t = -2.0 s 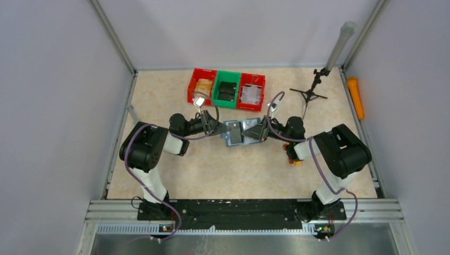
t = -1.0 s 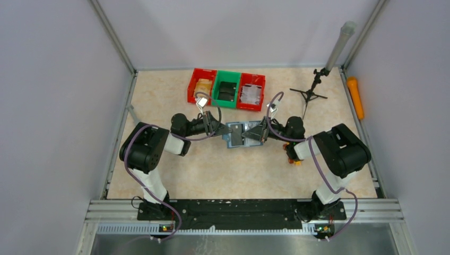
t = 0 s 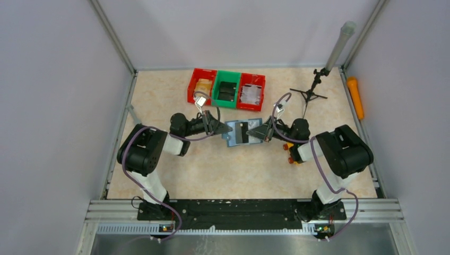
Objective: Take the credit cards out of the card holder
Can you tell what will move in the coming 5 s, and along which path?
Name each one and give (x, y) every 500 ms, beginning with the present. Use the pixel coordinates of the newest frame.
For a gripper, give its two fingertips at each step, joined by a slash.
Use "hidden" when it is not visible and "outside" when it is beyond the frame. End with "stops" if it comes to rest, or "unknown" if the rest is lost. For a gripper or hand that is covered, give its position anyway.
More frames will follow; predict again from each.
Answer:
blue card holder: (243, 132) (242, 132) (236, 137) stops
black credit card: (242, 132) (244, 130) (250, 127) (254, 126) (256, 127) (257, 127) (257, 127) (254, 117) (241, 98) (228, 91) hidden
robot's left gripper: (232, 128)/(232, 128) (231, 127)/(231, 127) (223, 134)/(224, 134) (210, 132)/(223, 128) (209, 123)/(220, 121) (215, 123)/(221, 127) (220, 127)/(228, 127) (222, 128)/(229, 129) (203, 123)/(217, 121) (184, 125)/(200, 118) (183, 126)/(199, 120)
robot's right gripper: (247, 131)/(247, 131) (250, 129)/(250, 129) (256, 127)/(256, 127) (259, 126)/(259, 126) (260, 127)/(260, 127) (262, 128)/(262, 128) (262, 126)/(262, 126) (258, 119)/(258, 119) (241, 95)/(241, 95) (231, 94)/(231, 94) (227, 85)/(227, 85)

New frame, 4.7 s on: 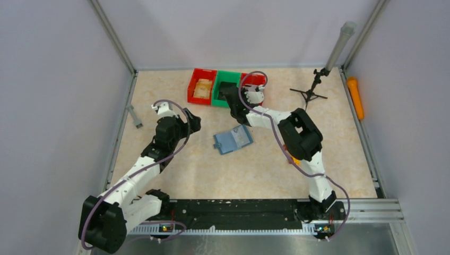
robot's left gripper: (183, 125)/(199, 118) (183, 127)/(199, 120) (182, 127)/(199, 120) (183, 128)/(199, 121) (183, 128)/(199, 121) (189, 131)/(205, 126) (203, 142)/(217, 139) (210, 141)/(221, 138) (216, 139)/(222, 138) (219, 141)/(224, 140) (215, 139)/(222, 139)
robot's right gripper: (230, 93)/(230, 93) (225, 81)/(225, 81) (226, 83)/(226, 83) (228, 82)/(228, 82) (227, 78)/(229, 82) (227, 82)/(237, 87) (232, 106)/(249, 105) (240, 132)/(251, 131) (241, 137)/(249, 137) (240, 137)/(244, 137) (245, 137)/(245, 137)

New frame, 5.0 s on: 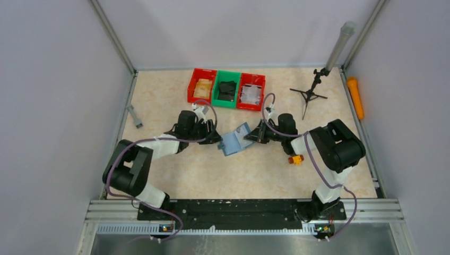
robot's left gripper: (216, 139)/(222, 139) (215, 134)/(227, 135) (221, 133)/(230, 135) (228, 134)/(229, 134) (227, 135)/(228, 135) (217, 133)/(225, 135) (225, 135)/(227, 136) (233, 141)/(235, 142) (234, 140)/(236, 141) (234, 137)/(234, 137) (233, 136)/(233, 136)

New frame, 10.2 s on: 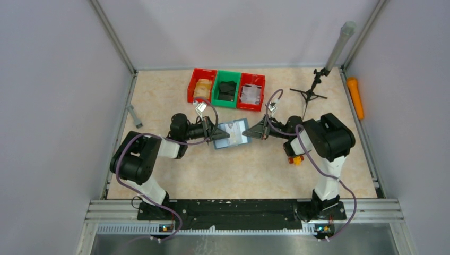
robot's right gripper: (243, 132)/(243, 132) (244, 132)/(244, 132) (245, 132)/(245, 132) (246, 131)/(246, 131) (246, 132)/(246, 132) (245, 132)/(245, 132) (245, 132)/(245, 132) (245, 132)/(245, 132) (246, 132)/(246, 132) (247, 135)/(247, 135) (248, 138)/(249, 139)

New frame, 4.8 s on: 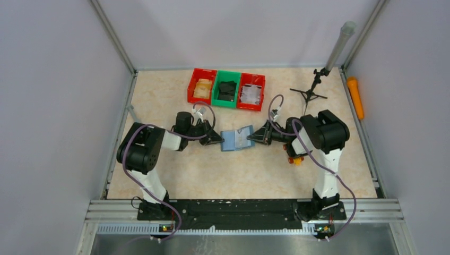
robot's left gripper: (224, 140)/(224, 140) (224, 142)/(225, 141) (224, 142)/(225, 142) (226, 141)/(226, 141) (233, 143)/(233, 143) (233, 144)/(233, 144) (233, 144)/(233, 144) (234, 144)/(234, 144) (233, 144)/(234, 144) (222, 139)/(229, 138) (207, 142)/(219, 141)
robot's right gripper: (247, 137)/(248, 137) (249, 131)/(257, 133) (257, 122)/(276, 119) (253, 131)/(269, 131) (250, 139)/(262, 139) (248, 140)/(256, 140) (247, 140)/(253, 141) (247, 141)/(251, 142) stops

